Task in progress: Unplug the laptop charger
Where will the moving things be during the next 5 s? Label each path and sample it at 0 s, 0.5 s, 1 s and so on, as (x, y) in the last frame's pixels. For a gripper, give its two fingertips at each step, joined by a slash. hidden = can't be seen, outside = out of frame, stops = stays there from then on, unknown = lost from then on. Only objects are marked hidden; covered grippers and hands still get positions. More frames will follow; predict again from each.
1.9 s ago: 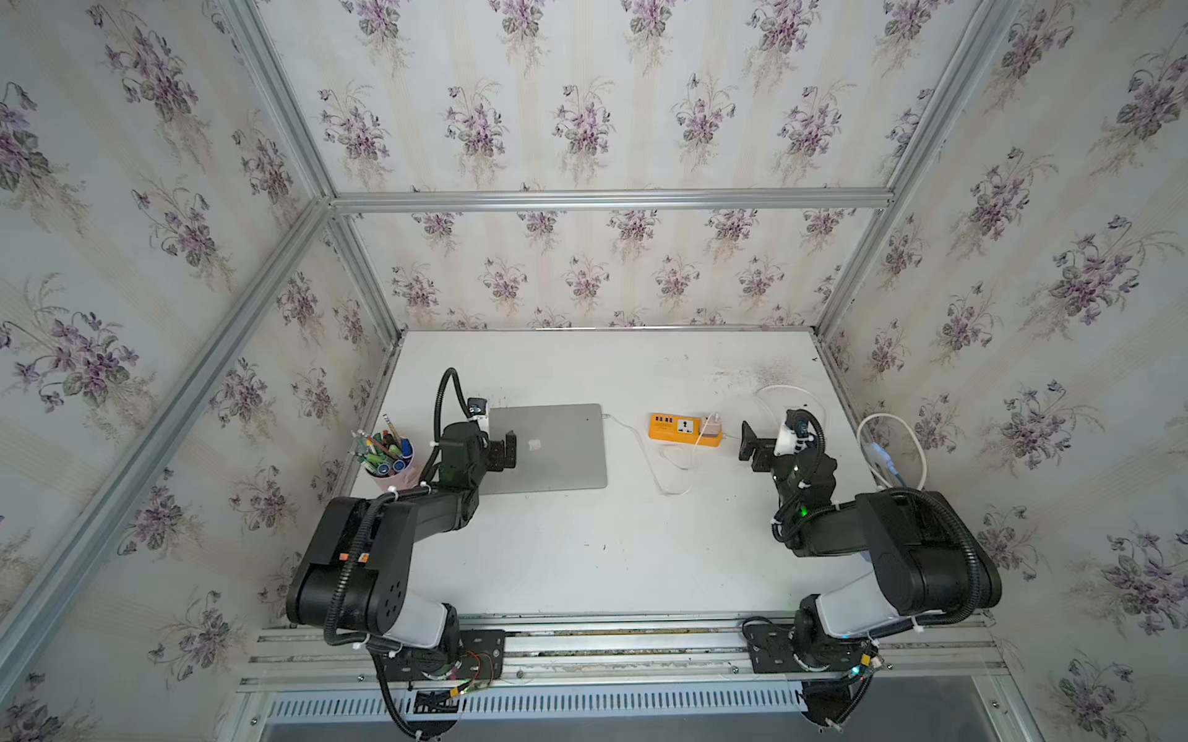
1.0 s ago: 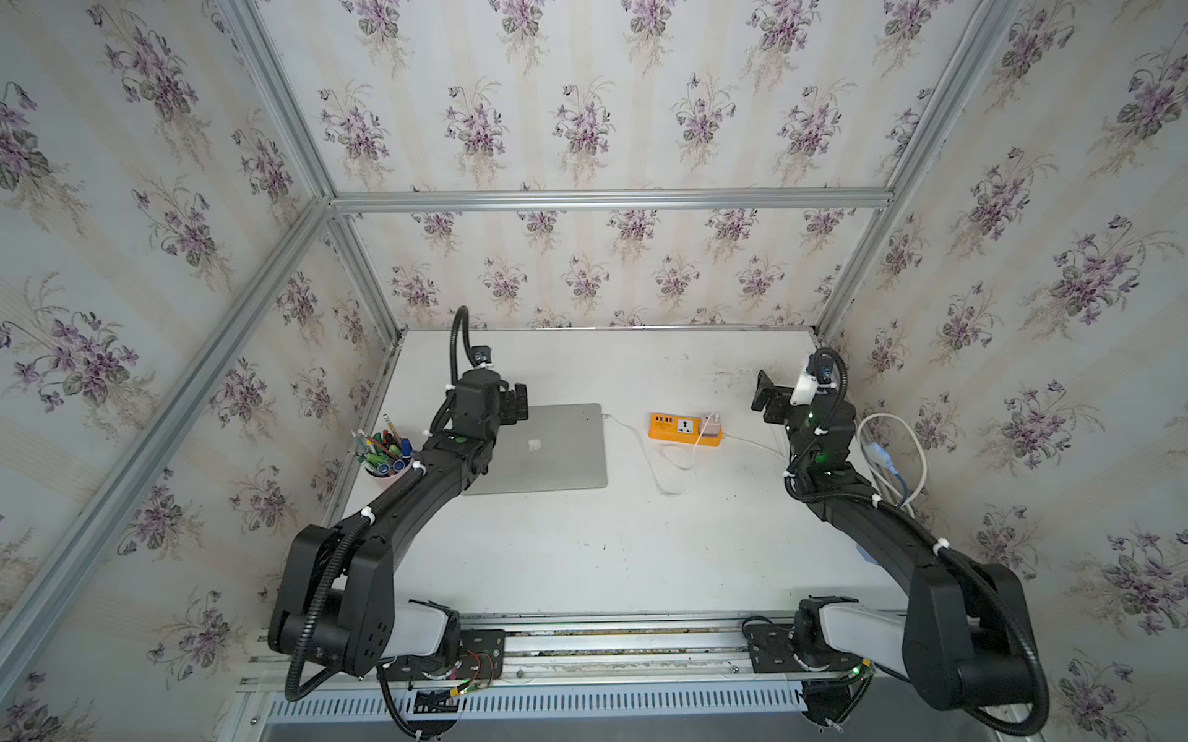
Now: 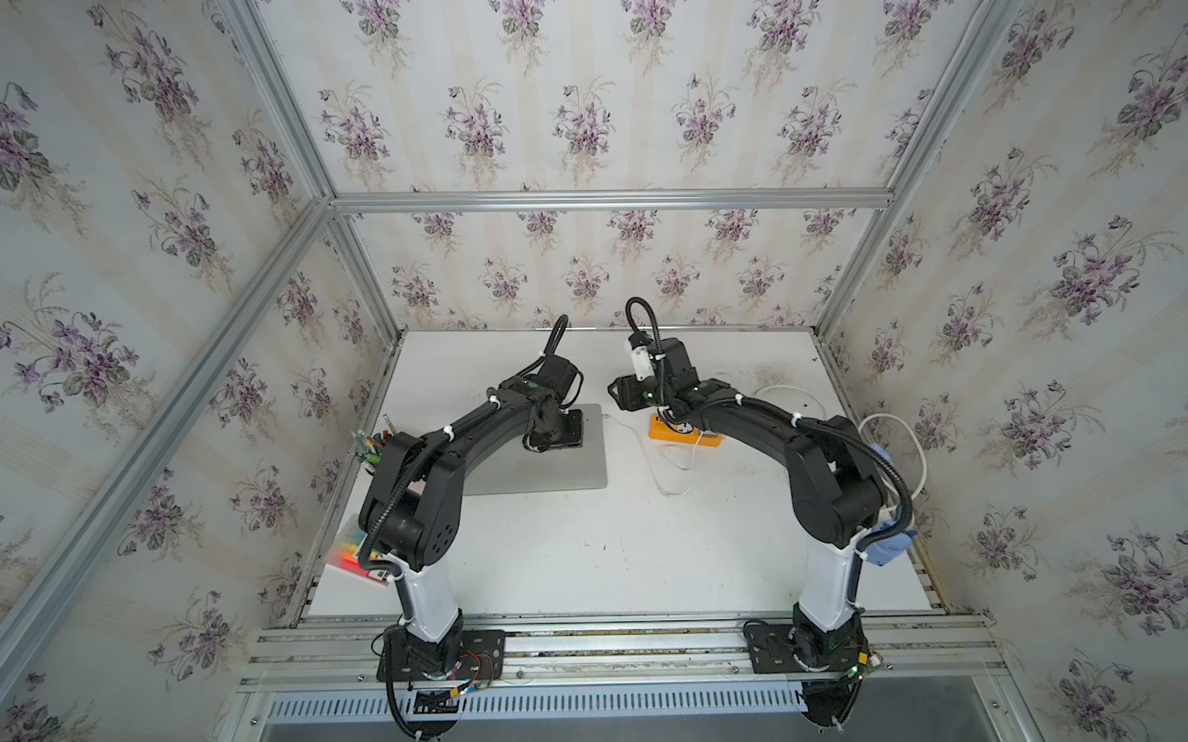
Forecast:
robot's right gripper: (608, 389)/(630, 384) (602, 413)/(618, 409) (611, 418)/(622, 414) (609, 422)/(619, 419) (611, 423)/(616, 421) (614, 420)/(615, 420) (622, 424)/(624, 423) (620, 418)/(622, 418) (599, 416)/(625, 403) (612, 415)/(626, 394) (613, 411)/(616, 390)

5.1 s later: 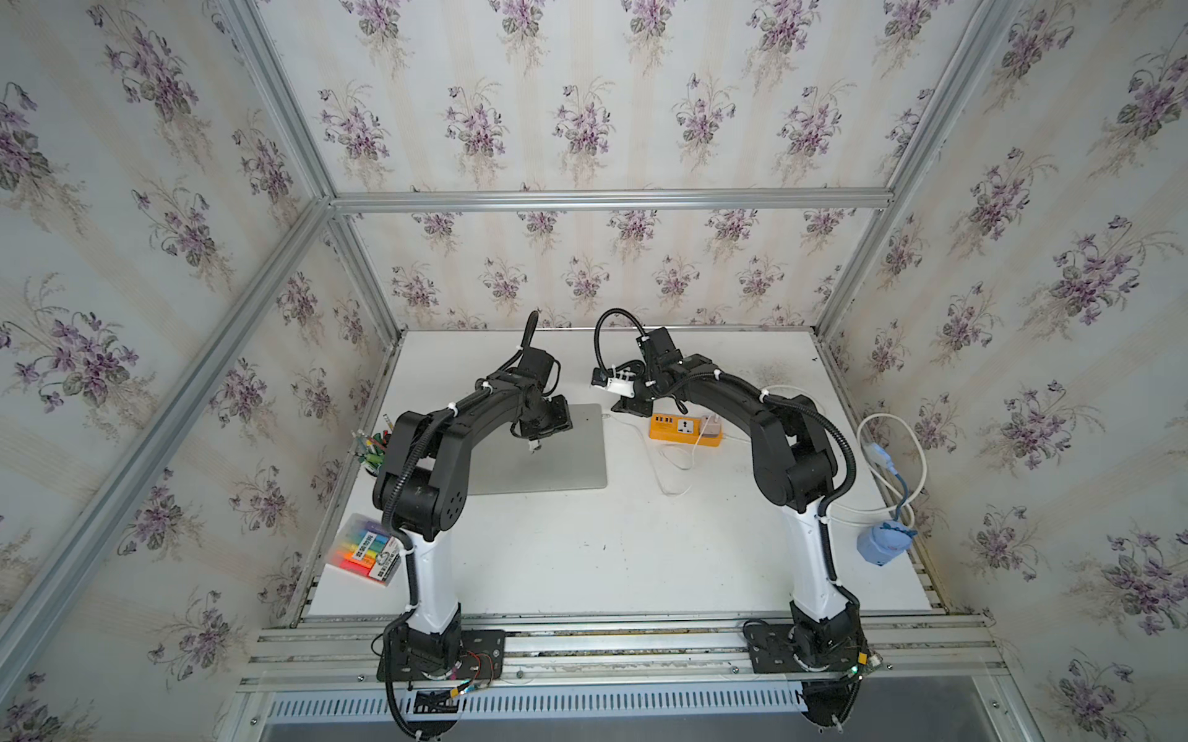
robot's left gripper: (552, 433)/(572, 427) (553, 435)/(572, 428) (552, 433)/(571, 426) (551, 433)/(571, 426) (551, 433)/(570, 425) (552, 432)/(571, 424) (550, 431)/(569, 423) (549, 435)/(571, 427) (605, 427)/(627, 426) (629, 425)/(652, 425) (656, 419)/(676, 419)
robot's right gripper: (612, 410)/(614, 392) (611, 428)/(612, 410) (607, 422)/(607, 408) (606, 423)/(606, 412) (605, 419)/(605, 417) (616, 418)/(616, 416) (615, 407)/(615, 405) (615, 408)/(620, 395) (677, 388)/(694, 379) (715, 404)/(734, 403) (718, 411)/(730, 411)

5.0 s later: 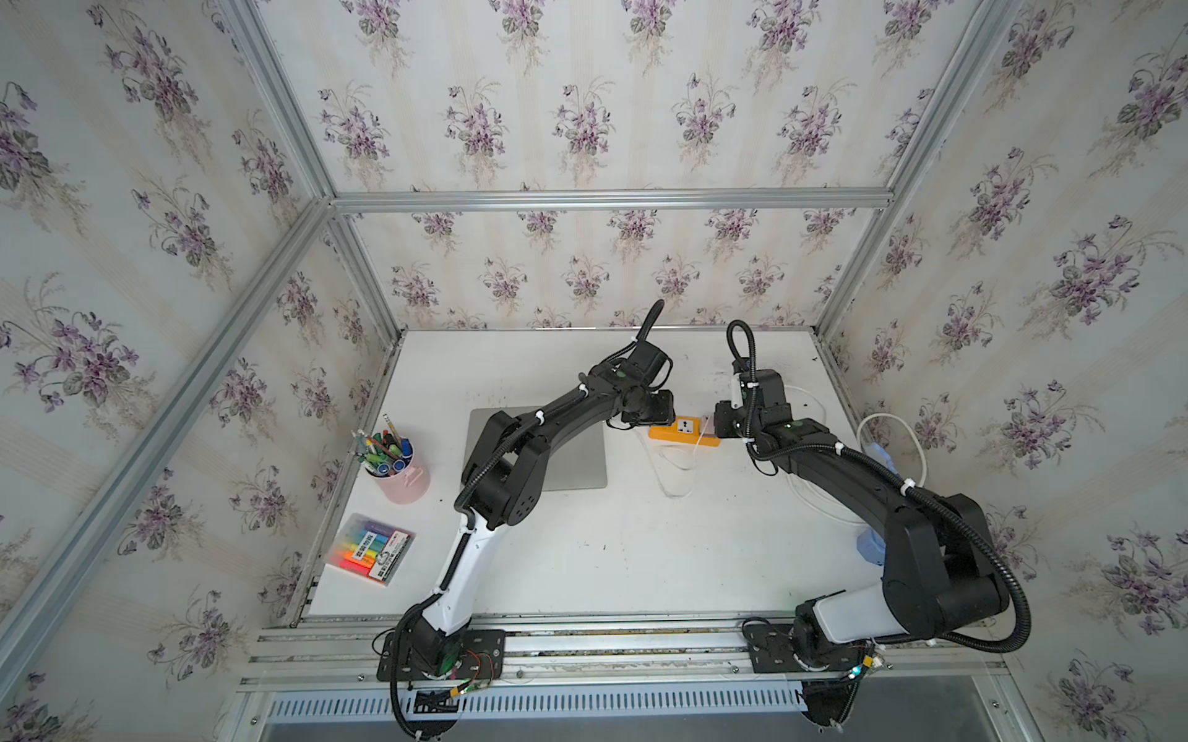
white charging cable: (663, 456) (663, 456) (663, 454) (663, 452) (665, 450) (670, 441) (683, 443) (709, 480) (686, 525) (682, 518) (680, 514)
robot's left gripper: (656, 419)/(676, 419) (680, 421)/(699, 419) (690, 422)/(708, 419) (691, 423)/(710, 421) (689, 424)/(706, 421) (683, 424)/(706, 419) (660, 411)/(692, 411) (678, 458)/(711, 467) (634, 465)/(672, 480) (580, 447)/(620, 454) (594, 430)/(632, 432)
robot's right gripper: (718, 411)/(730, 411) (715, 418)/(725, 418) (710, 413)/(719, 413) (714, 414)/(716, 414) (713, 404)/(715, 404) (708, 381)/(709, 381) (727, 397)/(729, 397) (749, 418)/(751, 418) (694, 484)/(696, 484) (657, 488)/(669, 486) (651, 432)/(683, 425)

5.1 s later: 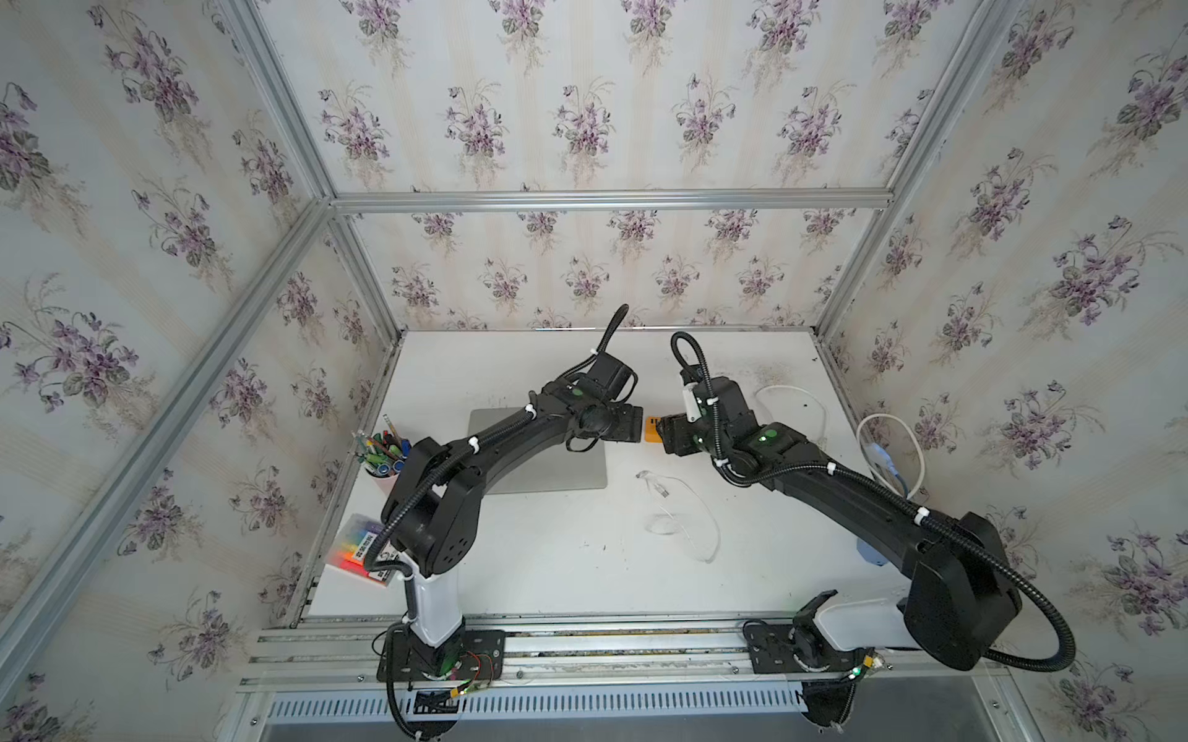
pink charger block: hidden hidden hidden hidden hidden hidden hidden hidden hidden (709, 443) (715, 485)
robot's left gripper: (602, 427)/(639, 429) (655, 425)/(683, 423) (663, 424)/(688, 421) (665, 426)/(682, 423) (666, 426)/(679, 423) (666, 426)/(678, 423) (666, 427)/(677, 424) (667, 427)/(677, 425) (659, 427)/(674, 424) (647, 426)/(668, 423) (615, 435)/(638, 432)
robot's right gripper: (659, 426)/(691, 420) (685, 424)/(718, 422) (689, 417)/(720, 416) (687, 421)/(715, 419) (689, 421)/(715, 420) (696, 420)/(712, 419) (697, 417)/(714, 417) (701, 397)/(718, 397) (720, 385)/(737, 385) (701, 428)/(717, 425) (704, 477)/(720, 475)

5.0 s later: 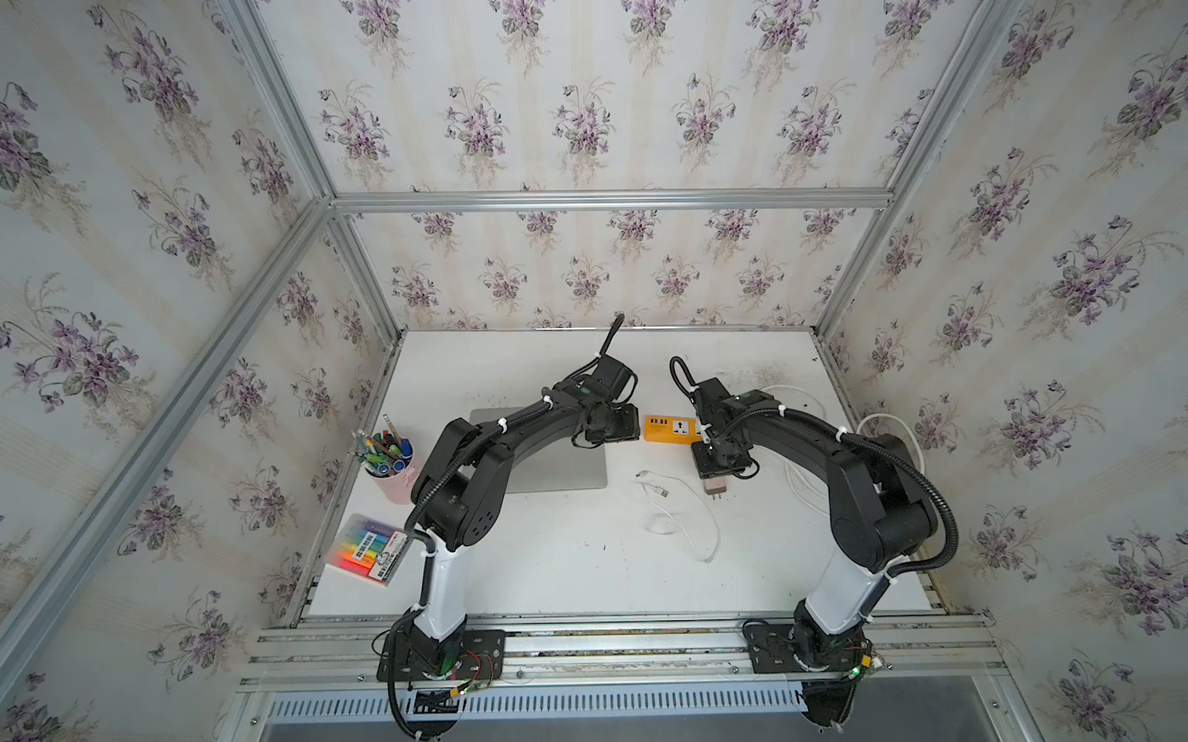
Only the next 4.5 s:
robot's left gripper: (617, 435)/(640, 432) (601, 431)/(626, 428) (602, 430)/(628, 427) (602, 428)/(628, 425) (597, 421)/(625, 418) (551, 405)/(596, 404) (465, 437)/(517, 435) (437, 451)/(484, 446) (440, 436)/(486, 430) (457, 432)/(502, 431)
robot's right gripper: (704, 475)/(721, 472) (704, 479)/(721, 477) (709, 463)/(726, 461) (706, 464)/(726, 461) (703, 448)/(727, 445) (698, 406)/(743, 400) (725, 413)/(771, 413) (752, 415)/(799, 420) (742, 430)/(786, 431) (746, 424)/(790, 425)

